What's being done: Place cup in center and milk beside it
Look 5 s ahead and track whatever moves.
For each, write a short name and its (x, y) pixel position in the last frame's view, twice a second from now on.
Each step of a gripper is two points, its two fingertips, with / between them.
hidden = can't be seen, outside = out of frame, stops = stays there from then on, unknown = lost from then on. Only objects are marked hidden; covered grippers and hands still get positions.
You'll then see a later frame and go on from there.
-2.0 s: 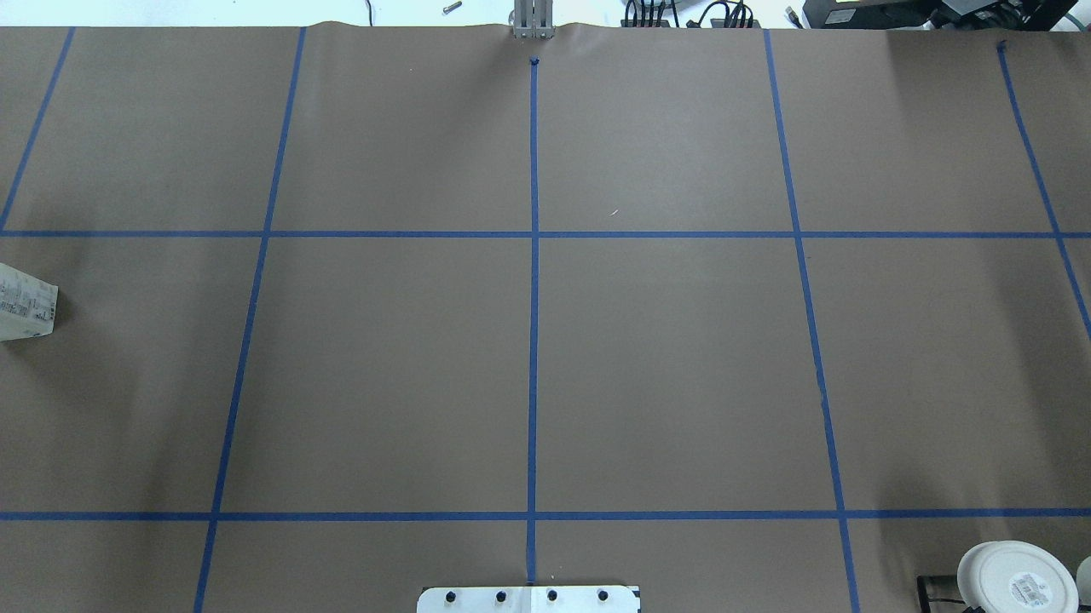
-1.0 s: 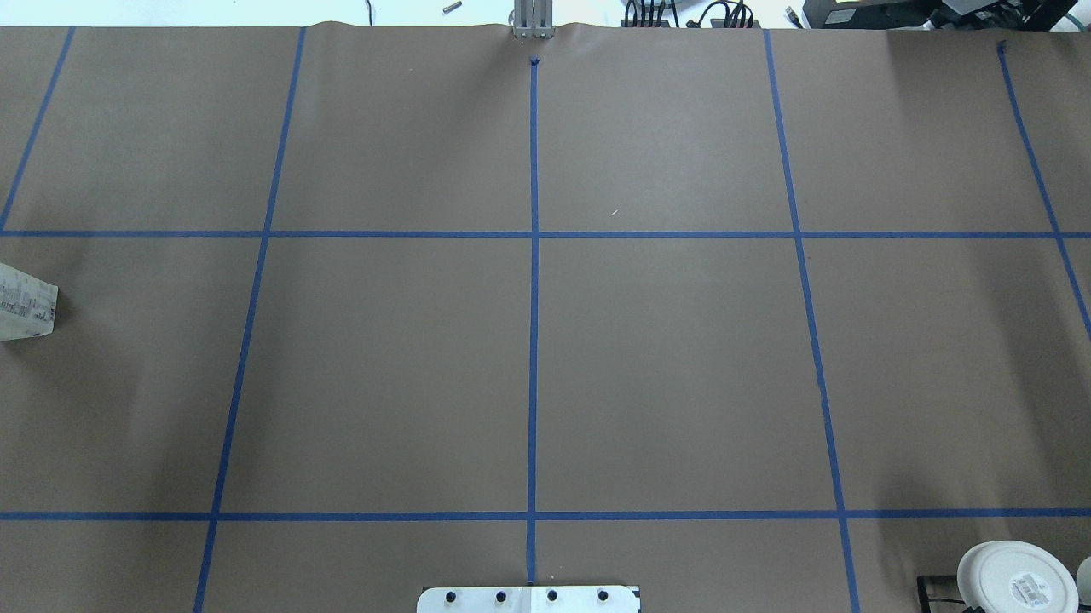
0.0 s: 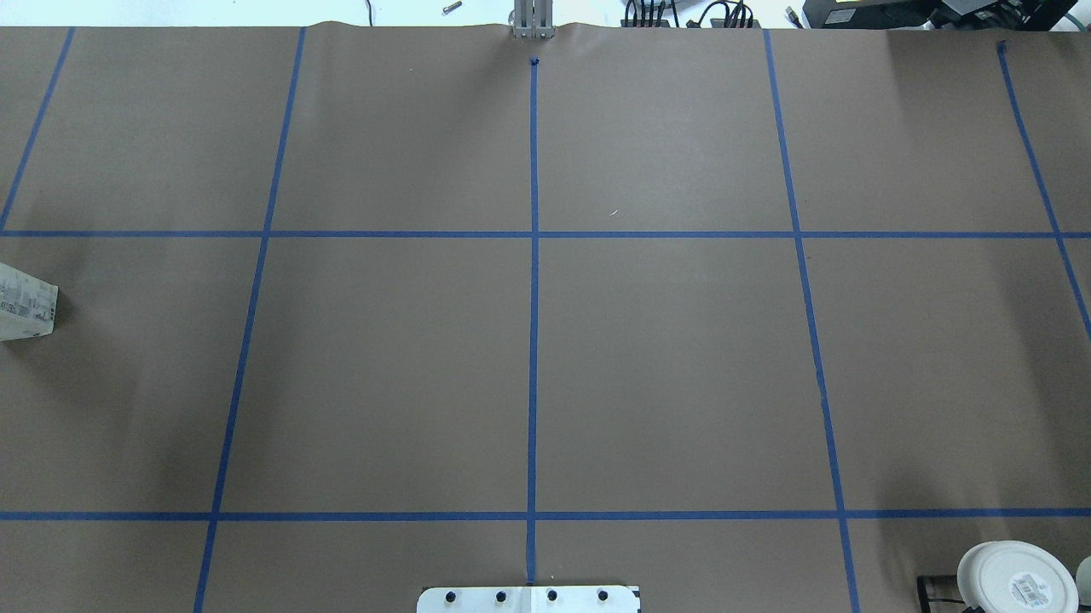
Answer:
white mug: hidden hidden hidden hidden (1088, 296) (1072, 223) (958, 167) (749, 182) (640, 231) (534, 317) (534, 323)
robot's right gripper: outside outside outside outside outside outside (998, 155)/(1000, 154) (778, 173)/(781, 173) (644, 244)/(648, 245) (570, 306)/(574, 307) (557, 328)/(563, 329)

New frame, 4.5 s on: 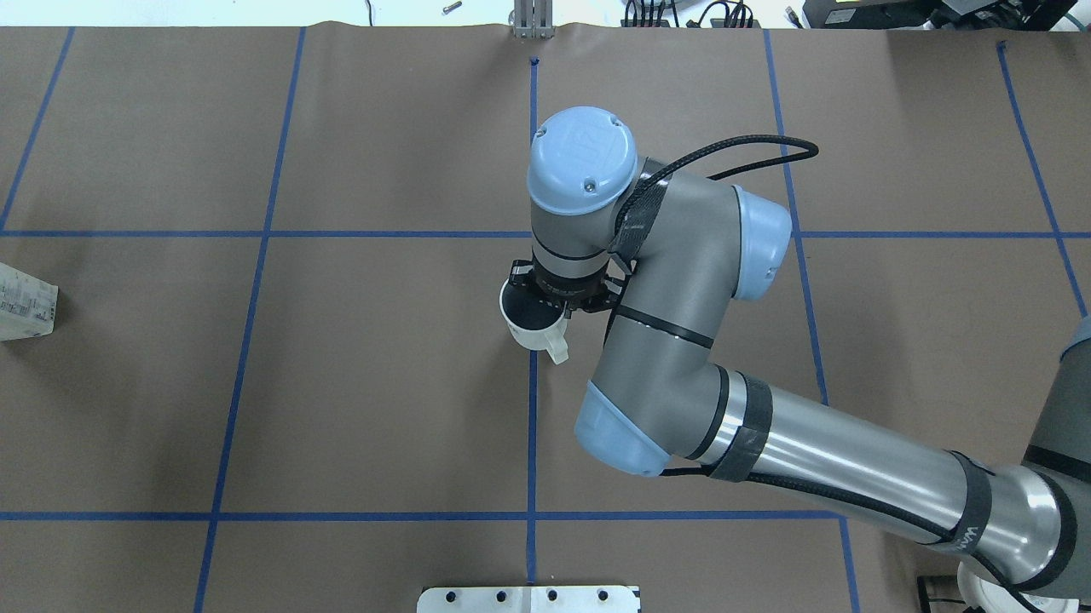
robot's right gripper: (570, 306)/(574, 307) (557, 328)/(563, 329) (544, 291)/(581, 298) (613, 174)/(685, 182) (803, 127)/(874, 120) (1043, 152)/outside outside outside stops

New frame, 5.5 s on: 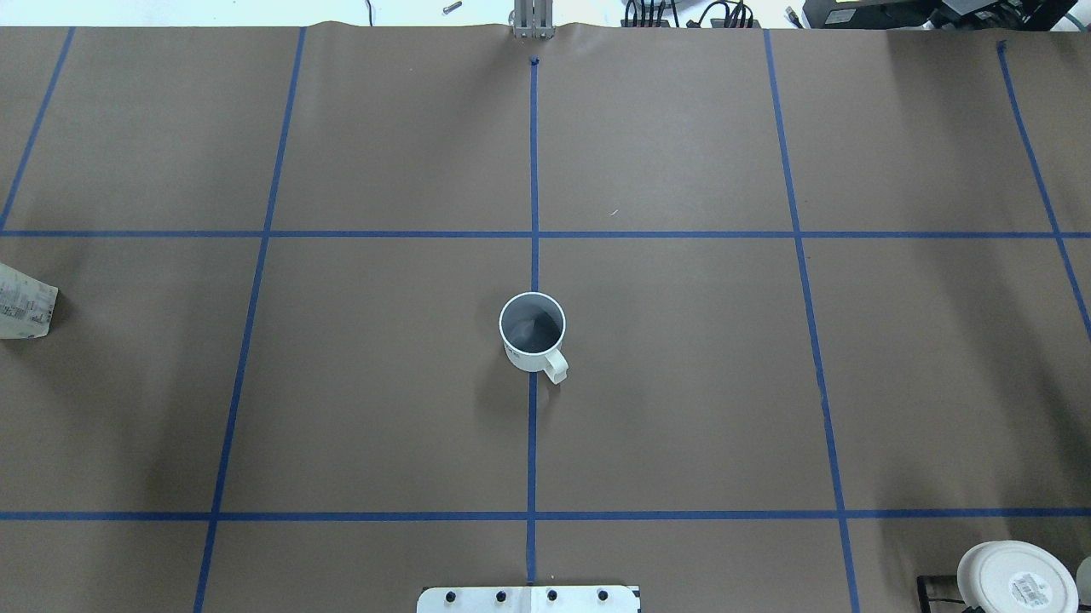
blue and white milk carton: (22, 303) (39, 248) (199, 230) (357, 269) (426, 296) (456, 311) stops
robot's left gripper: outside outside (168, 204)/(202, 200) (366, 259)/(401, 254) (423, 282)/(458, 277) (437, 298)/(471, 295) (421, 295)/(482, 290) (378, 254)/(457, 250) (197, 171)/(278, 184) outside/(77, 168) outside

